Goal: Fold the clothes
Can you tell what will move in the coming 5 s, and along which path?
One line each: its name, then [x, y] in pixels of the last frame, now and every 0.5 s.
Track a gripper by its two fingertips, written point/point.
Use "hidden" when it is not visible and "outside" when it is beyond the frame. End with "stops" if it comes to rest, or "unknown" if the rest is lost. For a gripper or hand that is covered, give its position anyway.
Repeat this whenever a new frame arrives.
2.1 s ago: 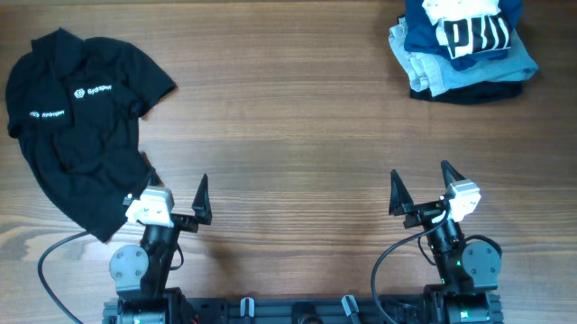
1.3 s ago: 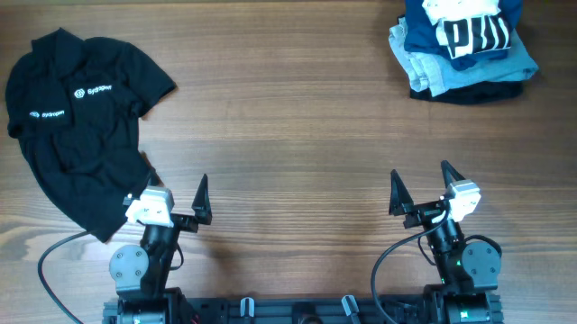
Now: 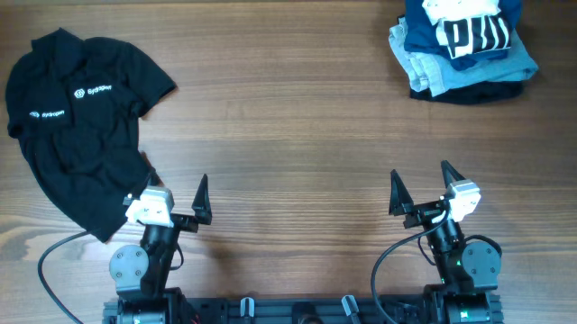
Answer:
black polo shirt: [83, 122] [83, 122] [83, 122] [83, 122] [83, 122] [83, 122] [83, 122] [83, 122] [83, 122] [108, 119] [172, 123]
robot's left gripper: [156, 169]/[204, 175] [157, 168]/[205, 176] [154, 159]/[204, 169] [145, 119]/[194, 121] [173, 113]/[212, 107] [151, 77]/[191, 69] [147, 87]/[185, 77] [151, 88]/[184, 79] [157, 86]/[177, 80] [193, 81]/[193, 81] [304, 98]/[305, 98]
robot's right gripper: [395, 172]/[441, 163] [396, 170]/[443, 161] [403, 164]/[454, 149] [388, 114]/[437, 99] [365, 78]/[404, 74] [361, 83]/[398, 81] [362, 88]/[399, 87] [362, 89]/[399, 88] [362, 89]/[398, 88] [369, 85]/[393, 84] [409, 68]/[434, 73]

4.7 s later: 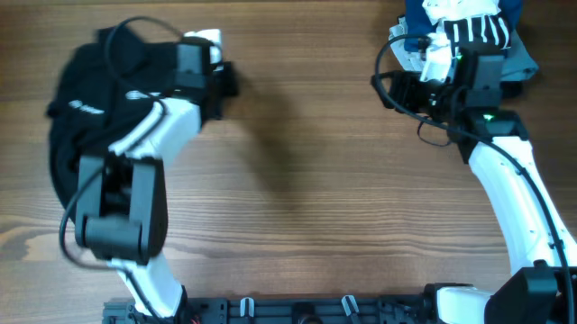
black polo shirt: [124, 117] [204, 128] stops
robot's left gripper: [237, 69]/[237, 69] [325, 125]/[337, 129] [301, 117]/[341, 125] [229, 87]/[271, 90] [204, 91]/[244, 99] [173, 102]/[207, 108] [185, 108]/[200, 112] [179, 104]/[203, 110] [185, 109]/[203, 110] [183, 109]/[196, 107] [189, 104]/[189, 104]
robot's right gripper: [378, 77]/[401, 79] [414, 66]/[441, 71] [409, 70]/[438, 75] [405, 76]/[437, 81] [403, 78]/[434, 85] [399, 82]/[428, 91] stops

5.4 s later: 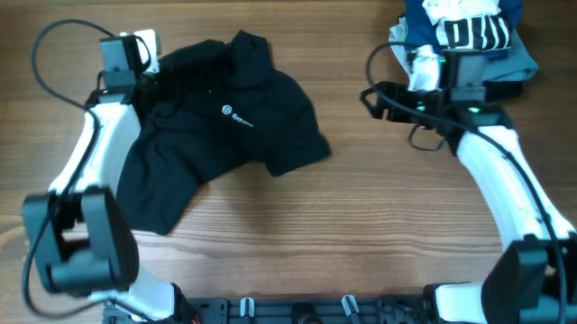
black polo shirt: [205, 127] [203, 126] [203, 126] [203, 126] [188, 127] [162, 123] [167, 106] [188, 83] [180, 89] [227, 74] [268, 72]
robot's left gripper: [168, 75]/[169, 75] [172, 64]/[173, 64] [172, 63]/[174, 63] [169, 57]/[170, 57] [116, 11]/[116, 11] [80, 21]/[80, 21] outside outside outside outside outside
robot's right gripper: [362, 96]/[392, 99] [321, 124]/[350, 121] [311, 140]/[332, 135] [316, 143]/[316, 143] [403, 36]/[403, 36] [425, 33]/[444, 28] [332, 64]/[358, 51] [224, 88]/[253, 66] [213, 90]/[214, 89] [295, 71]/[295, 71] [353, 76]/[354, 76]

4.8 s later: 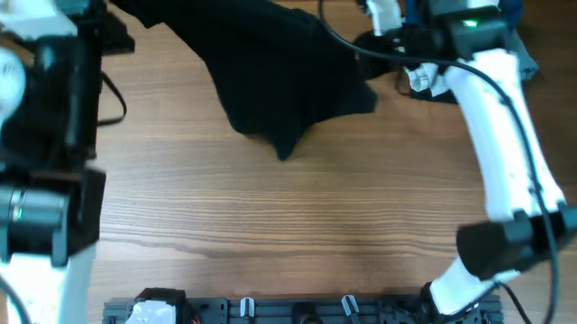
black polo shirt: [268, 59] [270, 97] [275, 121] [271, 135] [267, 133] stops
robot's left gripper: outside [66, 22]/[66, 22] [158, 38]/[158, 38] [185, 43]/[185, 43] [129, 39]/[130, 39] [132, 39]/[132, 39] stops
robot's right gripper: [342, 61]/[342, 61] [354, 73]/[355, 73] [328, 79]/[344, 73] [308, 97]/[332, 86] [255, 173]/[277, 151] [249, 211]/[271, 177] [225, 196]/[247, 159] [228, 193]/[262, 168] [238, 238]/[260, 201] [248, 223]/[263, 186] [255, 205]/[256, 202]

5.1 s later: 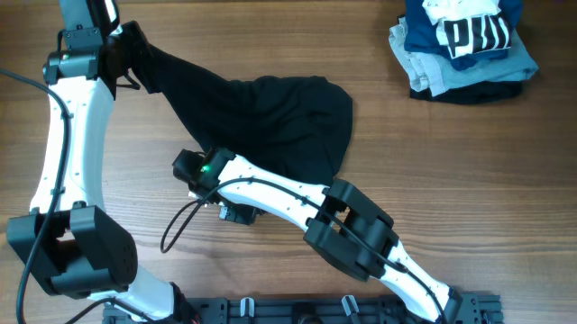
black polo shirt: [267, 129] [267, 129] [265, 109] [263, 89] [259, 98] [254, 139] [265, 112] [263, 97] [269, 110] [265, 121] [265, 121]
robot's left gripper: [134, 43]/[134, 43] [133, 43]/[133, 43] [117, 46]/[117, 46] [80, 20]/[81, 20] [23, 56]/[23, 56] [17, 51]/[17, 51] [98, 13]/[99, 13] outside [156, 49]/[156, 49] [158, 80]/[158, 80] [145, 97]/[177, 88]
robot's right gripper: [255, 205]/[255, 204] [256, 190]/[256, 190] [321, 102]/[321, 102] [423, 34]/[424, 34] [476, 68]/[476, 68] [473, 75]/[473, 75] [413, 19]/[413, 19] outside [406, 34]/[406, 34] [400, 73]/[401, 73] [380, 72]/[416, 75]

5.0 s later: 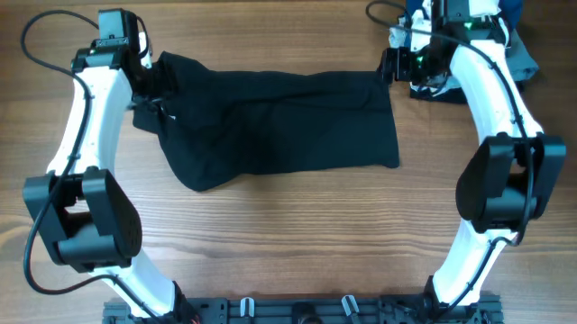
robot's left gripper: [145, 97]/[177, 88] [140, 116]/[177, 105] [184, 179]/[207, 168] [202, 198]/[215, 192] [199, 180]/[212, 172] [199, 190]/[199, 190] [192, 151]/[192, 151] [168, 156]/[210, 141] [191, 173]/[216, 158] [195, 167]/[211, 155] [203, 158]/[203, 158]
robot's right gripper: [380, 72]/[416, 75] [395, 82]/[438, 87] [395, 116]/[437, 125] [383, 134]/[419, 144] stops

